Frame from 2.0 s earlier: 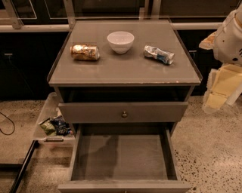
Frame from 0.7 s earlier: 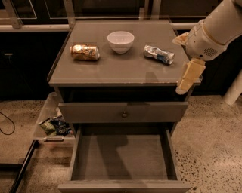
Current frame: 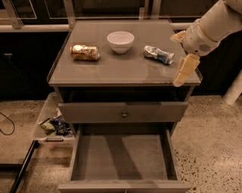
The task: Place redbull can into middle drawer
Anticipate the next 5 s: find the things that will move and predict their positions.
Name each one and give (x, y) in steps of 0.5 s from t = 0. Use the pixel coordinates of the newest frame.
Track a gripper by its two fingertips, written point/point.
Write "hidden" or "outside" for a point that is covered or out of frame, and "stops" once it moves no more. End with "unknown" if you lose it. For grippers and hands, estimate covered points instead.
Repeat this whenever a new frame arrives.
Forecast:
robot gripper with yellow fingers: (176, 85)/(171, 39) (173, 82)/(172, 37) (170, 77)/(176, 36) (167, 73)/(182, 36) (164, 70)/(183, 39) (161, 68)/(180, 41) (157, 65)/(174, 40) (156, 66)/(171, 42) (155, 63)/(166, 46) (155, 59)/(162, 49) (157, 58)/(161, 49)

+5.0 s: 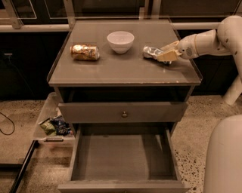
silver and blue Red Bull can: (158, 55) (157, 55) (156, 55) (158, 55) (163, 62) (168, 75) (170, 95) (167, 103) (163, 108) (150, 126) (142, 138)
robot gripper with yellow fingers: (157, 58)/(161, 49) (156, 57)/(161, 49) (156, 57)/(160, 48) (158, 57)/(161, 47) (163, 65)/(166, 54) (167, 79)/(170, 67) (170, 100)/(172, 87) (167, 108)/(170, 96) (163, 112)/(165, 101) (151, 130)/(153, 119) (143, 141)/(145, 131)

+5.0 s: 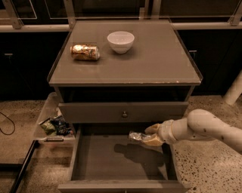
silver and blue Red Bull can: (142, 138) (141, 141) (140, 142) (138, 144) (134, 144) (133, 145) (133, 145) (133, 146) (133, 148) stops
robot gripper with yellow fingers: (143, 141)/(145, 131) (142, 144)/(144, 133) (140, 146)/(143, 136) (137, 147)/(140, 137) (134, 148)/(137, 138) (132, 149)/(135, 139) (132, 149)/(135, 139) (131, 151)/(136, 139) (132, 161)/(143, 133) (140, 163)/(151, 129) (148, 164)/(158, 127)

